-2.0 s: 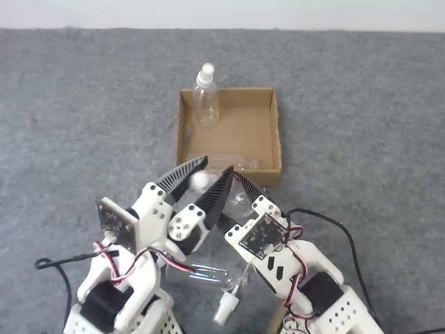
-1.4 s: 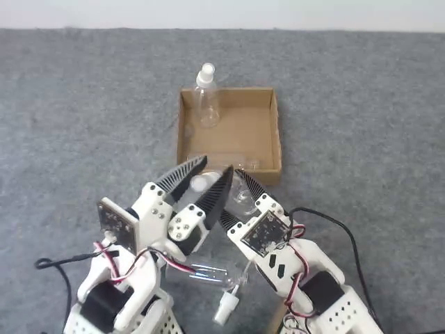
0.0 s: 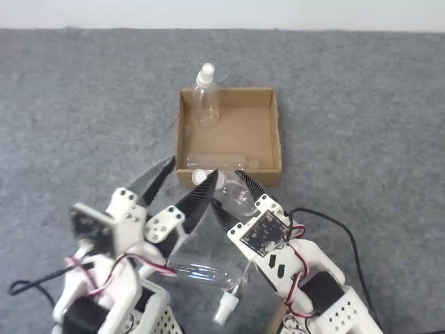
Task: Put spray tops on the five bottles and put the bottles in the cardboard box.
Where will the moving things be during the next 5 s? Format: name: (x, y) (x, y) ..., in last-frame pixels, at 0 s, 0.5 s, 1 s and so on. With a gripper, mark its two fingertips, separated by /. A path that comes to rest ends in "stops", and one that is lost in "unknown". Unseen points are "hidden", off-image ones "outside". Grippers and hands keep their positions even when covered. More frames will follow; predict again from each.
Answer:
clear bottle with spray top: (227, 191) (227, 191) (227, 191) (230, 191) (234, 192) (232, 192) (232, 191) (233, 194) (234, 197) (244, 184) (239, 159)
left gripper: (175, 155)/(218, 169) (141, 152)/(186, 156) (135, 145)/(176, 143) (166, 147)/(200, 149) (195, 156)/(227, 164) (176, 149)/(210, 154) (122, 155)/(155, 149) (106, 160)/(137, 151) (100, 162)/(131, 153) (97, 164)/(127, 154) (95, 162)/(125, 152)
right gripper: (210, 198)/(235, 170) (209, 197)/(235, 170) (209, 196)/(235, 170) (211, 195)/(237, 170) (213, 193)/(238, 169) (212, 195)/(237, 171) (213, 197)/(237, 172) (214, 200)/(239, 175) (216, 203)/(241, 179) (224, 189)/(253, 165) (216, 164)/(248, 138)

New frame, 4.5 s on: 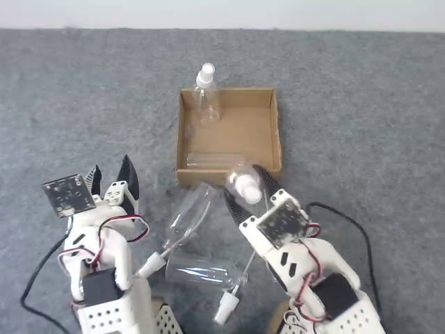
clear bottle with spray top: (244, 184) (239, 159) (227, 144) (210, 134) (197, 125) (196, 122) (196, 120) (198, 119) stops
right gripper: (224, 189)/(253, 165) (216, 164)/(248, 138) (203, 148)/(235, 123) (186, 138)/(219, 118) (174, 130)/(206, 114) (177, 125)/(208, 115) (178, 121)/(209, 115) (182, 126)/(212, 117) (187, 132)/(216, 120) (193, 143)/(221, 125) (202, 145)/(231, 128)

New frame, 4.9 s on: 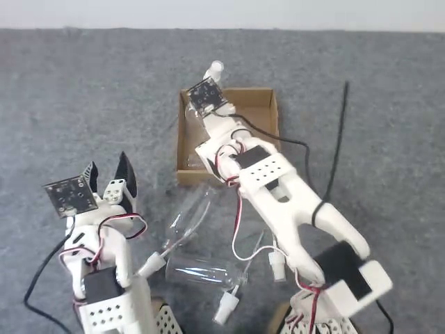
clear bottle without top: (205, 271) (205, 271) (205, 271) (205, 271) (205, 271) (205, 271) (205, 271) (205, 271) (216, 255) (226, 242) (244, 221)
clear bottle without top: (188, 216) (188, 216) (188, 216) (188, 216) (188, 216) (188, 216) (188, 216) (188, 216) (193, 207) stops
white spray top with tube: (165, 250) (165, 250) (165, 250) (165, 250) (165, 250) (165, 250) (165, 250) (165, 250) (151, 235) stops
left gripper: (93, 161)/(123, 151) (93, 161)/(123, 151) (85, 163)/(115, 152) (61, 175)/(87, 160) (30, 198)/(47, 177) (0, 221)/(6, 195) (0, 222)/(7, 196) (0, 222)/(7, 196) (0, 222)/(7, 196) (5, 212)/(23, 186) (21, 199)/(45, 176)
right gripper: (200, 144)/(228, 127) (212, 147)/(241, 130) (217, 156)/(246, 139) (211, 183)/(239, 162) (202, 221)/(224, 195) (193, 260)/(209, 228) (193, 273)/(207, 241) (193, 280)/(206, 246) (200, 263)/(216, 234) (213, 249)/(232, 226) (230, 224)/(253, 206)

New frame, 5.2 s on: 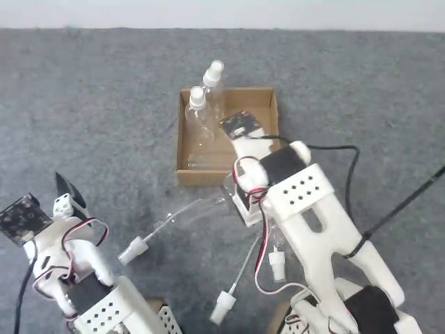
clear bottle without top: (253, 210) (281, 206) (310, 197) (320, 194) (322, 196) (323, 199) (325, 204) (322, 224) stops
left gripper: (29, 193)/(56, 172) (44, 190)/(78, 168) (60, 183)/(97, 165) (63, 182)/(101, 164) stops
right gripper: (238, 212)/(262, 194) (265, 204)/(292, 191) (292, 192)/(323, 189) (300, 187)/(330, 199) (307, 186)/(327, 207) (315, 186)/(322, 214) (322, 189)/(318, 224) (320, 193)/(322, 237) (320, 181)/(327, 225) (319, 183)/(346, 220) (317, 184)/(365, 215)

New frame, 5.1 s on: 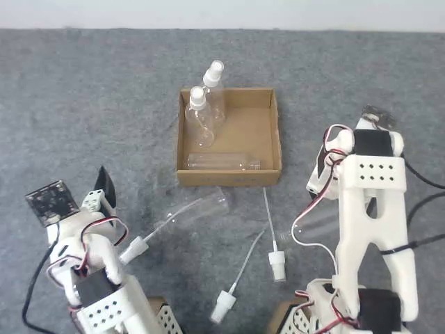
right gripper: (317, 184)/(369, 214) (318, 191)/(373, 209) (318, 196)/(375, 197) (322, 207)/(367, 179) (318, 234)/(343, 189) (314, 244)/(323, 200) (312, 247)/(317, 205) (312, 250)/(315, 210) (311, 248)/(323, 214) (311, 248)/(322, 215) (310, 245)/(320, 214)

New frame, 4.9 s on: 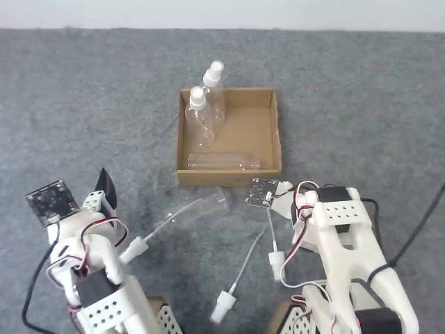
clear bottle without top: (321, 229) (324, 220) (328, 211) (339, 203) (357, 203) (368, 207) (373, 209) stops
left gripper: (63, 184)/(104, 168) (63, 184)/(104, 168) (63, 184)/(104, 168) (64, 185)/(104, 168) (78, 185)/(117, 172) (133, 187)/(171, 185) (179, 190)/(215, 197) (221, 194)/(250, 207) (255, 199)/(278, 217) (257, 211)/(275, 226) (259, 223)/(273, 236)
right gripper: (311, 247)/(320, 216) (304, 235)/(322, 207) (298, 222)/(323, 196) (303, 211)/(332, 186) (328, 199)/(365, 191) (350, 196)/(381, 207) (360, 194)/(388, 214) stops

